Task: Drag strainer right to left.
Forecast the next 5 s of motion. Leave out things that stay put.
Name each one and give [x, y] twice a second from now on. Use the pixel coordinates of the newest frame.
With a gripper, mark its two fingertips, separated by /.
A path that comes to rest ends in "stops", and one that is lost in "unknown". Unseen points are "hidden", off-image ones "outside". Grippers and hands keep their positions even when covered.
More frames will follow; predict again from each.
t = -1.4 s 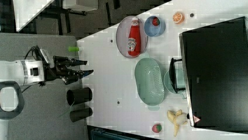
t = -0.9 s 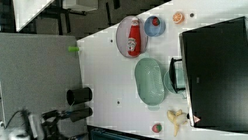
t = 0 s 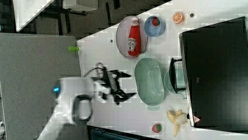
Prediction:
green oval strainer: [150, 82] [150, 82] [150, 82] [145, 83] [137, 86] [129, 88] [121, 88] [114, 86] [109, 86] [105, 87] [103, 88]
black robot gripper: [131, 76]/[136, 94] [138, 76]/[141, 93] [145, 75]/[147, 92] [143, 77]/[144, 92] [135, 79]/[136, 94] [127, 82]/[128, 96] [120, 81]/[121, 94] [113, 79]/[114, 92] [108, 80]/[108, 93] [104, 81]/[105, 94] [101, 82]/[103, 94]

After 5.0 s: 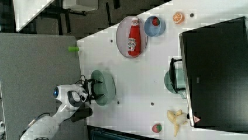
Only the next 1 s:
black robot gripper: [102, 82]/[104, 95] [89, 76]/[95, 90] [76, 69]/[86, 86]

